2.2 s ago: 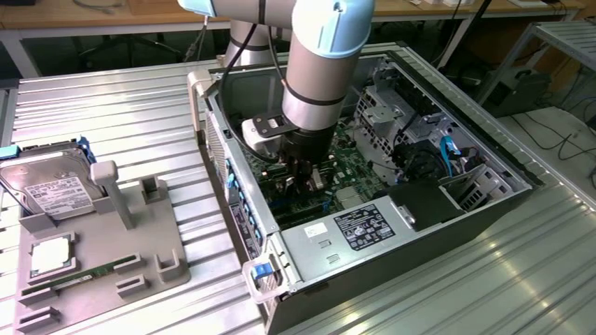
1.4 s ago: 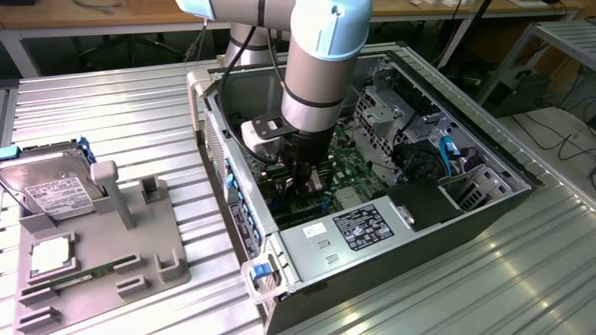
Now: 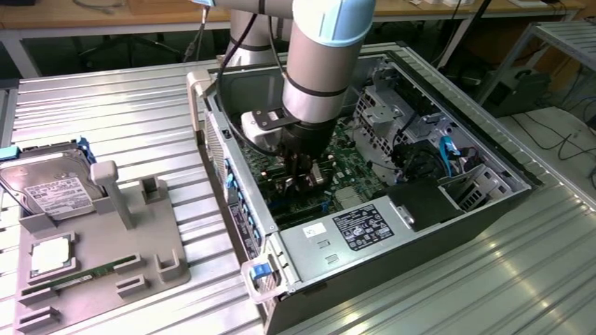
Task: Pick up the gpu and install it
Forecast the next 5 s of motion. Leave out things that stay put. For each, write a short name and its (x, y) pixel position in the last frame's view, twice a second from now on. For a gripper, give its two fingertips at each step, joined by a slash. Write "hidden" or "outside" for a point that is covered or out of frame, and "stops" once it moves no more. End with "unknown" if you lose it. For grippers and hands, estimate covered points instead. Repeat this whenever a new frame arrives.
gripper: (290, 181)/(296, 193) (292, 173)/(299, 184) (294, 173)/(298, 180) (296, 177)/(296, 177) stops

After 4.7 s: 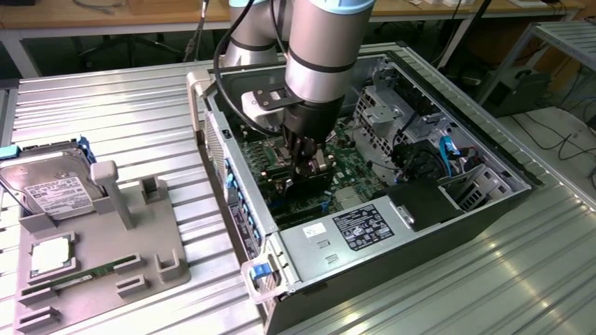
gripper: (296, 175)/(296, 175) (296, 175)/(296, 175) (296, 175)/(296, 175) (296, 175)/(296, 175) (294, 175)/(295, 175) (292, 175)/(292, 176) (284, 177)/(284, 177) (279, 177)/(280, 177) (278, 177)/(278, 178) stops

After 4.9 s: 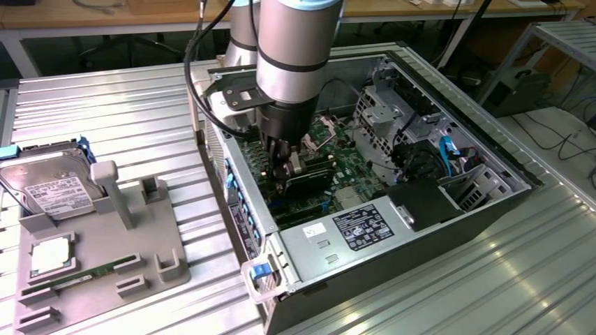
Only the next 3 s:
gripper: (275, 178)/(275, 178) (274, 178)/(274, 179) (273, 178)/(274, 178) (272, 176)/(272, 176) (269, 174)/(269, 175) (265, 173)/(265, 173) (255, 174)/(255, 174)

